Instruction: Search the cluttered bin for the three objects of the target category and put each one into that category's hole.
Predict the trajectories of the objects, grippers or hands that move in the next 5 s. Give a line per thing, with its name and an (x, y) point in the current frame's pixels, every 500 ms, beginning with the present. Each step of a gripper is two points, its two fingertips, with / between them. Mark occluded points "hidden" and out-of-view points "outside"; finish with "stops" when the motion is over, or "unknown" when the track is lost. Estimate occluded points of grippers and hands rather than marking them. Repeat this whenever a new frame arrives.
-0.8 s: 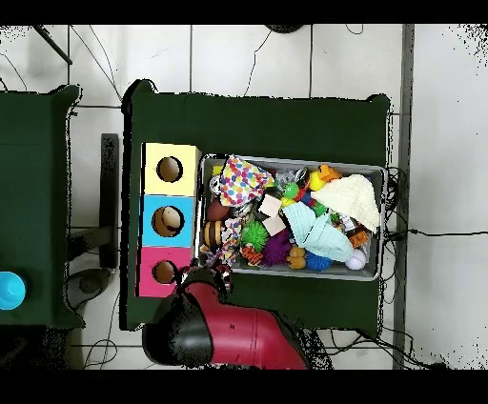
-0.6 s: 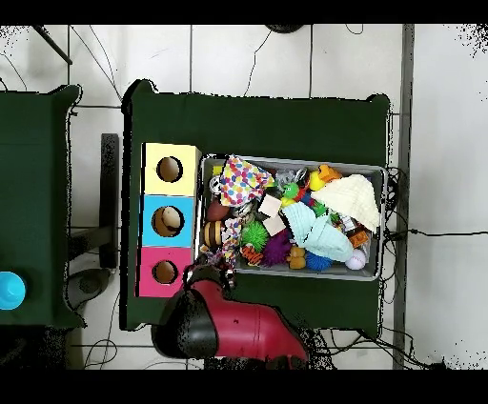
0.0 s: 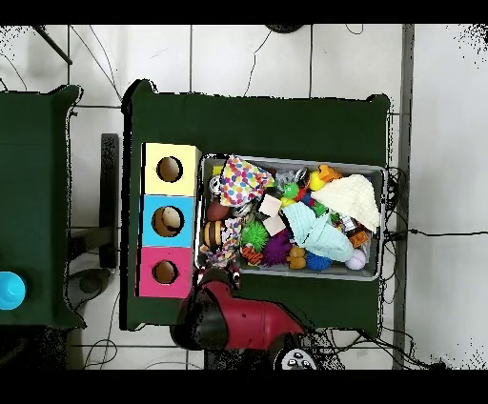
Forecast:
gripper: (216, 263)/(231, 262) (217, 270)/(231, 268) (217, 270)/(231, 268) (217, 270)/(231, 268) (223, 273)/(238, 272) (225, 266)/(240, 265) (214, 261)/(229, 260) (210, 260)/(225, 259) (209, 255)/(224, 255) (215, 254)/(230, 254) (224, 251)/(239, 251)

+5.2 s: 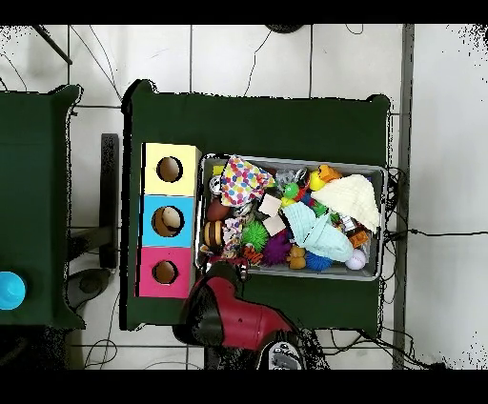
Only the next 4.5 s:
crumpled polka-dot cloth: (226, 244) (226, 244) (227, 243) (227, 241) (227, 238) (225, 235) (228, 213) (209, 210) (177, 214) (162, 223)
gripper: (227, 249)/(242, 249) (229, 251)/(243, 252) (229, 251)/(243, 251) (228, 249)/(241, 249) (234, 248)/(234, 248) (232, 244)/(232, 244) (232, 226)/(232, 226) (215, 223)/(215, 223) (184, 227)/(184, 227) (168, 237)/(168, 237)

